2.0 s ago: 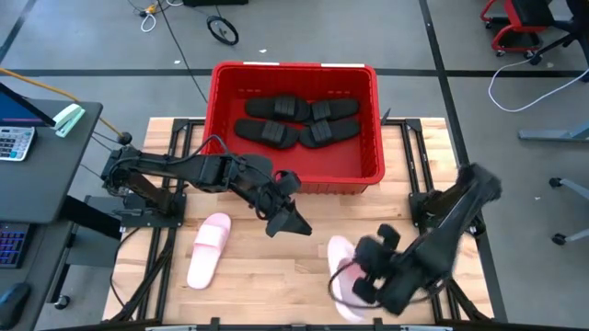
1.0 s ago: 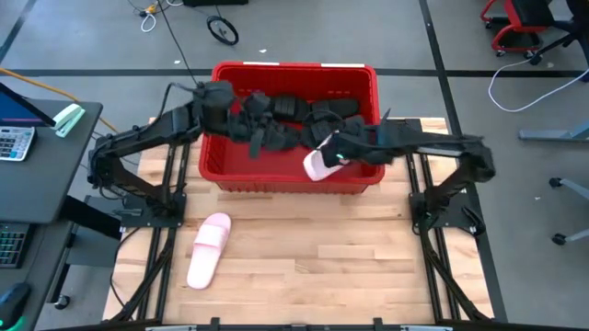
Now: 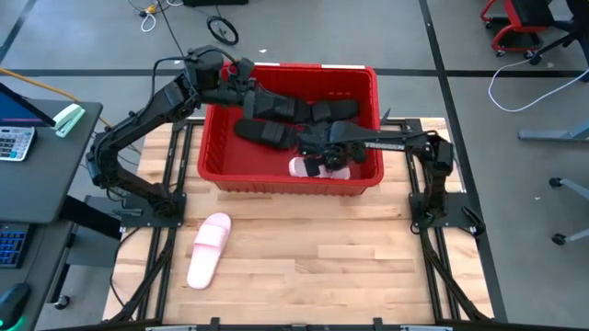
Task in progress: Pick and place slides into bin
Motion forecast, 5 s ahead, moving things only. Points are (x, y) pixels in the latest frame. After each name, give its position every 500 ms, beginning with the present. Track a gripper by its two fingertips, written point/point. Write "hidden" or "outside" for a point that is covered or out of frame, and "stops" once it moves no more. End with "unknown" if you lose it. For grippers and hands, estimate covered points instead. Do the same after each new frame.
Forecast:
robot's left gripper: (285, 101)/(285, 102) (282, 104)/(282, 105) (282, 105)/(282, 106) (262, 173)/(261, 173) (271, 200)/(272, 201) (216, 184)/(216, 184) (240, 220)/(240, 220) (224, 254)/(224, 254) (204, 267)/(205, 267) (200, 244)/(200, 244) (205, 244)/(205, 247)
robot's right gripper: (334, 167)/(334, 167) (328, 162)/(333, 161) (329, 156)/(336, 153) (336, 141)/(341, 136) (330, 153)/(334, 148) (320, 188)/(324, 182) (322, 196)/(325, 189) (324, 196)/(327, 189) (324, 196)/(327, 189) (323, 189)/(328, 183) (323, 189)/(328, 184)

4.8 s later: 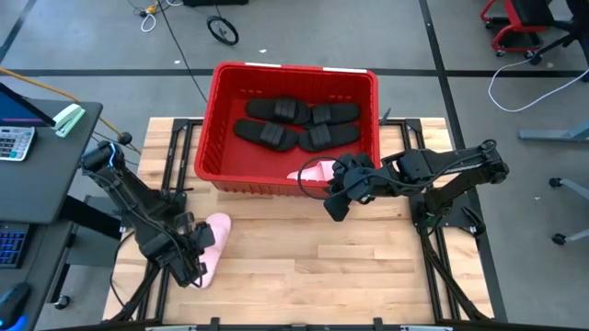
pink slide sandal: (209, 250) (210, 250) (210, 247) (211, 268) (224, 238) (241, 196) (255, 163) stops
robot's left gripper: (205, 244)/(205, 244) (207, 241)/(207, 253) (205, 223)/(208, 232) (203, 242)/(203, 242) (253, 230)/(253, 230) (262, 151)/(263, 152) (231, 166)/(233, 167) (249, 165)/(254, 165) (233, 168)/(243, 168) (253, 135)/(261, 135) (291, 107)/(296, 108)
robot's right gripper: (323, 189)/(328, 184) (323, 189)/(328, 184) (323, 190)/(328, 184) (323, 190)/(328, 184) (328, 177)/(332, 171) (342, 158)/(346, 152) (349, 159)/(353, 153) (353, 162)/(356, 155) (355, 162)/(358, 156) (355, 162)/(358, 156) (361, 160)/(364, 153)

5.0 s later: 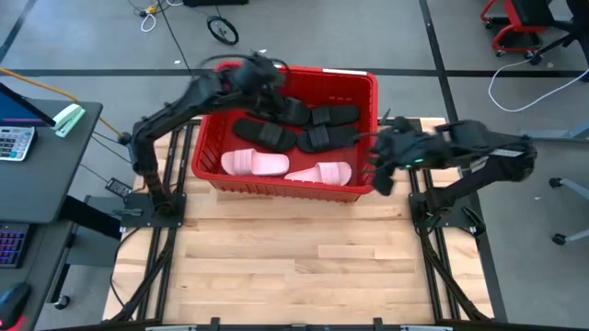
robot's left gripper: (291, 107)/(296, 108) (228, 115)/(231, 118) (225, 149)/(225, 153) (224, 163)/(223, 168) (208, 160)/(206, 165) (200, 156)/(199, 161) (195, 154)/(194, 159) (215, 168)/(215, 172) (218, 170)/(218, 174) (219, 171)/(218, 175) (222, 179)/(221, 184)
robot's right gripper: (361, 160)/(364, 153) (421, 151)/(422, 144) (416, 180)/(413, 172) (393, 202)/(389, 196) (395, 203)/(391, 196) (394, 199)/(390, 192) (397, 200)/(393, 193) (389, 198)/(386, 190) (387, 197)/(384, 190) (384, 208)/(381, 201) (378, 212)/(374, 205)

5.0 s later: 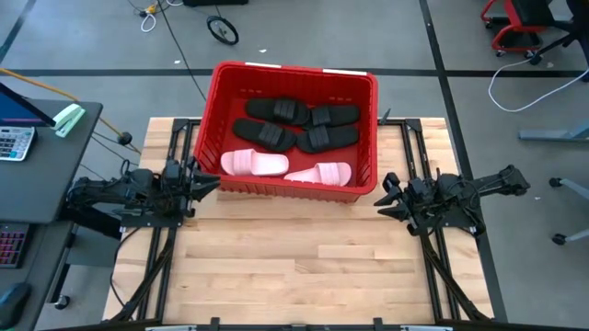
robot's left gripper: (222, 179)/(221, 184) (221, 179)/(220, 184) (216, 202)/(213, 206) (214, 229)/(210, 234) (218, 229)/(215, 234) (206, 237)/(201, 242) (201, 246)/(196, 251) (206, 245)/(201, 250) stops

